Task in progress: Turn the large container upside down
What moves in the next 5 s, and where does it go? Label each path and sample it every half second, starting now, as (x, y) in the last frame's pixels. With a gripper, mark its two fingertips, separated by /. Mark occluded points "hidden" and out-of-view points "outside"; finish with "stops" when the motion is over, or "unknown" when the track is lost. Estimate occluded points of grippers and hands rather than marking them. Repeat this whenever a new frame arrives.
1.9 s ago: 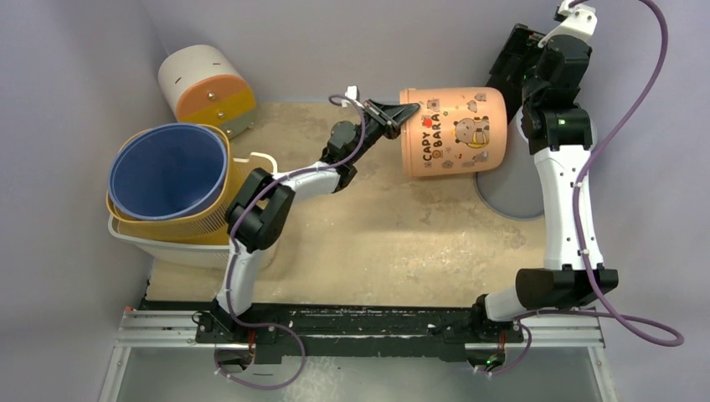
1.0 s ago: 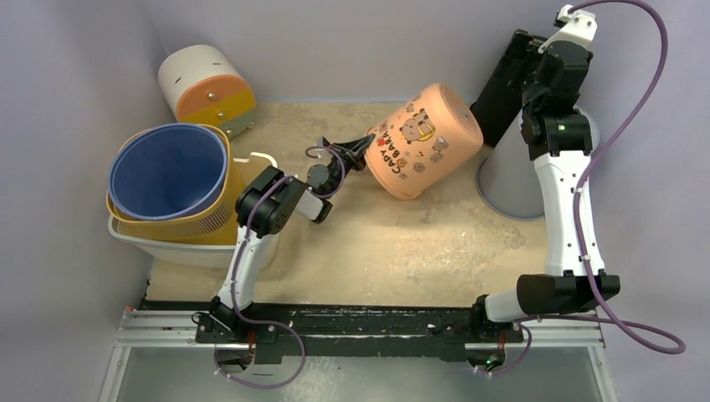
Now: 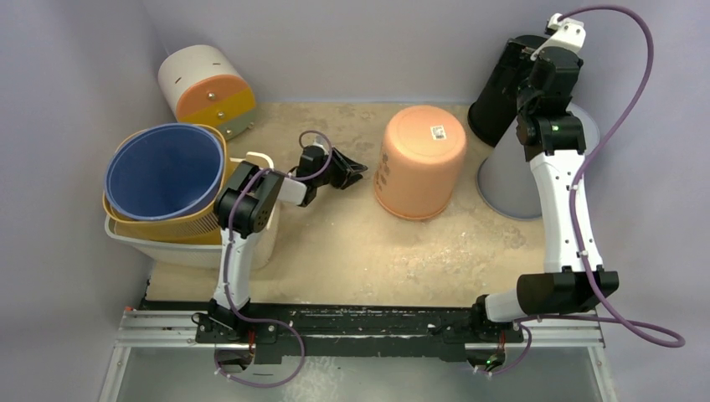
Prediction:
peach capybara bucket: (420, 162) (425, 169) (428, 170) (452, 136) (452, 131) (451, 130) (447, 114) (436, 98) stops
robot's left gripper: (361, 176)/(365, 170) (360, 195)/(370, 195) (382, 197)/(398, 202) (400, 163)/(418, 162) (365, 136)/(383, 131) (366, 122)/(387, 123) (350, 117)/(373, 120) (341, 119)/(364, 122) (336, 124)/(361, 128) (319, 119)/(345, 121) (241, 119)/(268, 115)
robot's right gripper: (500, 67)/(540, 79) (487, 84)/(526, 94) (485, 87)/(522, 97) (484, 89)/(521, 99) (474, 120)/(510, 130) (455, 138)/(487, 145) (445, 124)/(475, 130) (429, 102)/(457, 108) (422, 101)/(450, 106) (434, 110)/(464, 115) (427, 125)/(459, 125)

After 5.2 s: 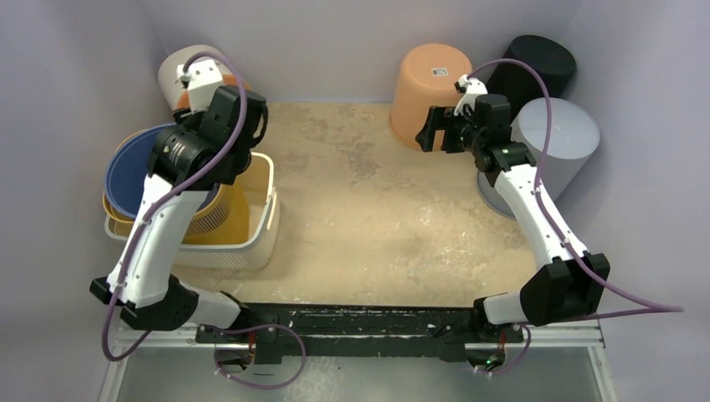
blue bucket: (170, 178) (170, 178) (171, 177) (170, 177) (150, 165) (180, 100) (227, 57) (331, 95) (400, 140) (422, 176) (430, 181)
robot's left gripper: (205, 140)/(232, 131) (193, 150)/(216, 138) (198, 146)/(219, 134) (212, 141)/(216, 139) (185, 122)/(187, 121) (143, 73)/(145, 71) (176, 9)/(177, 8) (273, 47)/(274, 45) (354, 113)/(355, 112) (390, 138)/(390, 137) (385, 154)/(384, 153)
robot's right gripper: (417, 137)/(447, 135) (408, 142)/(437, 138) (408, 142)/(438, 138) (408, 142)/(438, 138) (409, 140)/(439, 136) (419, 99)/(454, 96) (448, 51)/(487, 59) outside/(525, 12) (477, 2)/(519, 15) (482, 6)/(525, 17) (484, 11)/(527, 22)

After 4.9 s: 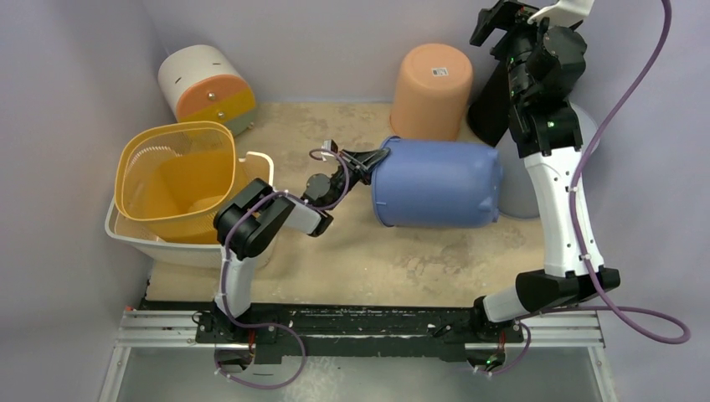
blue bucket: (435, 183) (419, 175) (409, 177) (404, 189) (401, 197) (413, 197) (447, 200) (499, 229) (513, 244) stops
robot's left gripper: (390, 151)/(390, 150) (359, 164)/(359, 163) (358, 169)/(357, 166) (359, 193)/(362, 187) (336, 199)/(345, 196) (344, 205)/(354, 204) (392, 199)/(401, 200) (458, 211)/(466, 214) (430, 215)/(440, 217) (361, 159)/(374, 161) (339, 146)/(354, 148)
robot's right gripper: (484, 10)/(527, 21) (482, 16)/(525, 26) (479, 21)/(521, 31) (477, 24)/(519, 34) (474, 29)/(515, 39) (462, 31)/(502, 38) (465, 24)/(506, 32) outside/(515, 6) (457, 25)/(493, 33) (397, 109)/(428, 108) (391, 199)/(423, 194)

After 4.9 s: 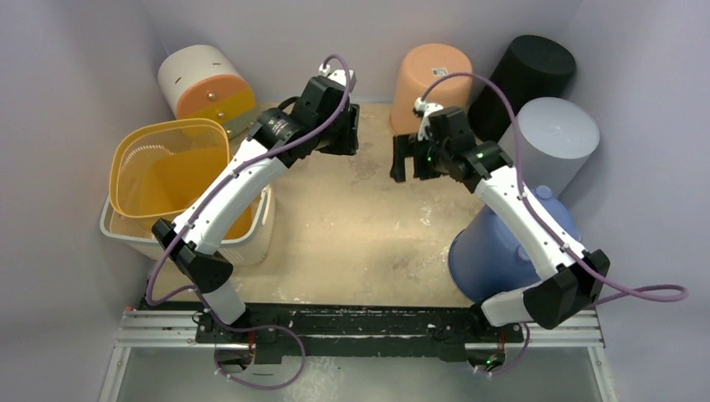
blue bucket: (513, 244) (513, 244) (540, 247) (550, 247) stops
yellow slatted bin: (181, 180) (181, 180) (181, 180) (181, 180) (181, 180) (181, 180) (188, 180) (195, 180) (195, 180) (195, 180) (185, 180)
robot's left gripper: (342, 144)/(357, 146) (336, 152)/(351, 154) (327, 156)/(342, 158) (322, 147)/(338, 149) (266, 120)/(284, 119) (192, 142)/(215, 137) (211, 148)/(235, 141) (220, 146)/(244, 138) (216, 134)/(241, 124) (240, 156)/(250, 152) (226, 148)/(228, 148)
robot's right gripper: (392, 174)/(424, 169) (409, 235)/(443, 239) (443, 234)/(475, 252) (442, 184)/(477, 198) (372, 145)/(406, 144) (366, 148)/(398, 143) (370, 161)/(402, 154) (369, 161)/(401, 154) (368, 162)/(400, 155) (369, 162)/(400, 156) (382, 145)/(415, 140)

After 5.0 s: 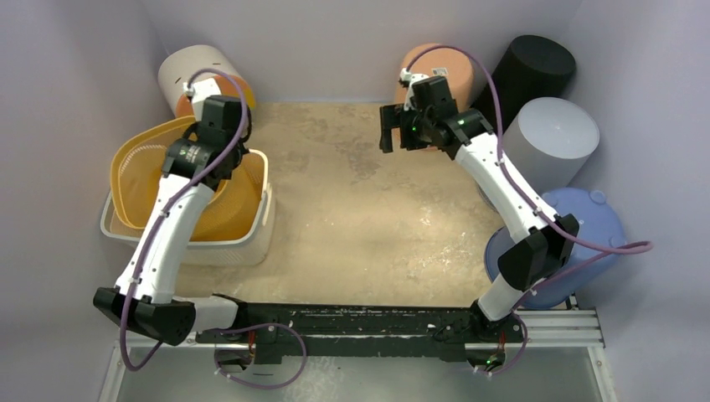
yellow slatted bin: (185, 180) (195, 123) (279, 101) (401, 123) (423, 156) (436, 180) (421, 177) (416, 181) (404, 189) (397, 189) (440, 195)
robot's left gripper: (225, 147)/(227, 147) (167, 77)/(168, 76) (264, 59)/(264, 58) (351, 93)/(351, 92) (362, 132)/(362, 131) (381, 157)/(381, 157) (351, 174)/(349, 170) (361, 188)/(362, 181) (352, 189)/(359, 184) (337, 196)/(345, 193) (384, 191)/(392, 189)
robot's right gripper: (383, 144)/(415, 139) (432, 90)/(469, 93) (467, 35)/(508, 44) (471, 36)/(512, 45) (471, 39)/(513, 48) (473, 40)/(515, 48) (473, 42)/(515, 49) (471, 44)/(512, 51) (468, 51)/(508, 58) (466, 54)/(507, 61) (472, 53)/(513, 61)

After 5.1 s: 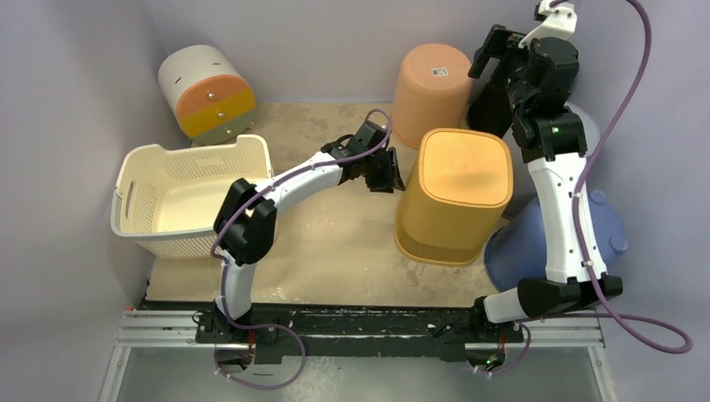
large cream perforated basket: (195, 198) (195, 198) (195, 198) (195, 198) (195, 198) (223, 188) (332, 118) (371, 106) (361, 117) (347, 137) (349, 147)
robot's left gripper: (395, 190)/(403, 189) (402, 190)/(411, 189) (292, 158)/(304, 157) (258, 181)/(272, 180) (268, 186)/(272, 186) (283, 162)/(285, 162) (337, 90)/(339, 88) (348, 68)/(347, 66) (320, 109)/(319, 108) (291, 146)/(288, 143) (285, 170)/(284, 163)
robot's right gripper: (479, 51)/(521, 60) (479, 57)/(520, 65) (469, 69)/(509, 76) (463, 71)/(502, 77) (463, 74)/(502, 80) (466, 75)/(505, 82) (474, 74)/(514, 81) (481, 73)/(523, 80) (481, 73)/(523, 80) (478, 75)/(519, 81) (474, 76)/(515, 82)

